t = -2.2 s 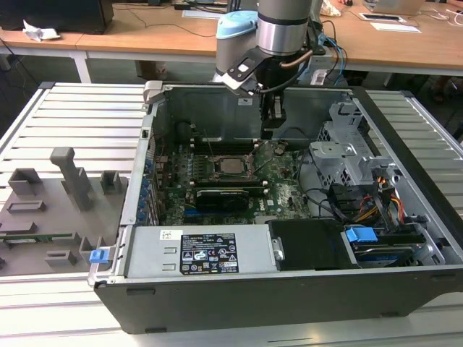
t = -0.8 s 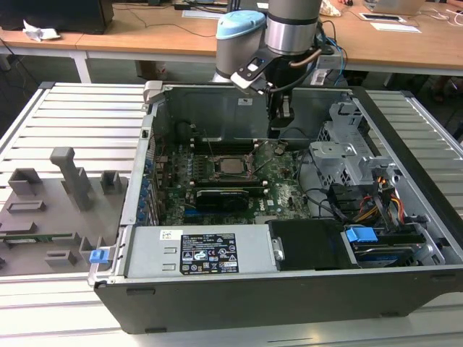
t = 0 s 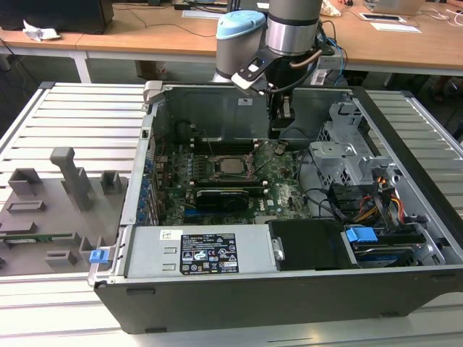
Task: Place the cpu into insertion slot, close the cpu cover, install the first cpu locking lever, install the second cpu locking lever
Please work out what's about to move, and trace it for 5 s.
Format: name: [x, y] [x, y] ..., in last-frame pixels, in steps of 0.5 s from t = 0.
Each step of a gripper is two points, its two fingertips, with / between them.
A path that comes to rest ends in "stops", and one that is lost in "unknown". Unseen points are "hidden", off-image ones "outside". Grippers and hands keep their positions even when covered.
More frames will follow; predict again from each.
metal cpu cover: [261, 157] [261, 157] [261, 157] [261, 157] [261, 157] [261, 157] [261, 157] [261, 157] [261, 157] [256, 155] [251, 154]
gripper: [274, 139]/[274, 139] [274, 139]/[274, 139] [274, 140]/[274, 139] [275, 140]/[275, 140] [276, 141]/[276, 141] [277, 143]/[277, 143] [279, 145]/[279, 145] [279, 150]/[279, 150] [278, 151]/[277, 151] [271, 152]/[271, 152] [264, 153]/[264, 152]

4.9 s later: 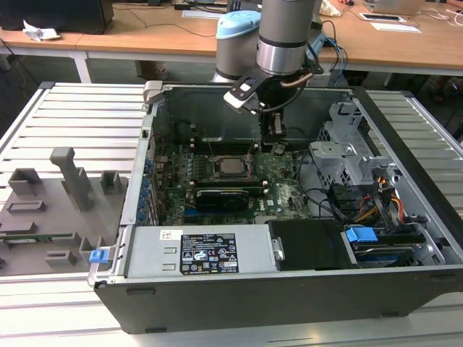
metal cpu cover: [252, 154] [247, 155] [238, 161] [234, 164] stops
gripper: [265, 152]/[265, 152] [259, 153]/[259, 153] [253, 155]/[253, 155] [245, 158]/[245, 158] [240, 159]/[240, 158] [237, 159]/[237, 158] [234, 159]/[234, 158] stops

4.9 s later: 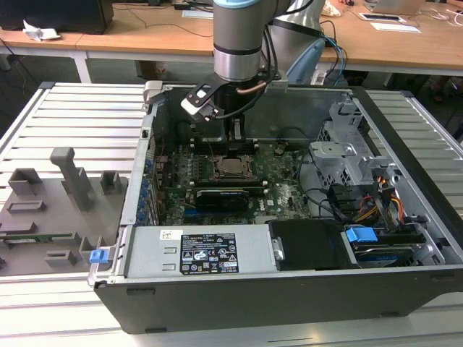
gripper: [232, 157]/[232, 157] [232, 157]/[232, 157] [233, 157]/[232, 157] [233, 157]/[233, 157] [233, 156]/[233, 156] [233, 155]/[233, 154] [233, 153]/[233, 153] [233, 151]/[233, 151] [233, 149]/[233, 149] [234, 146]/[234, 146] [234, 144]/[234, 144]

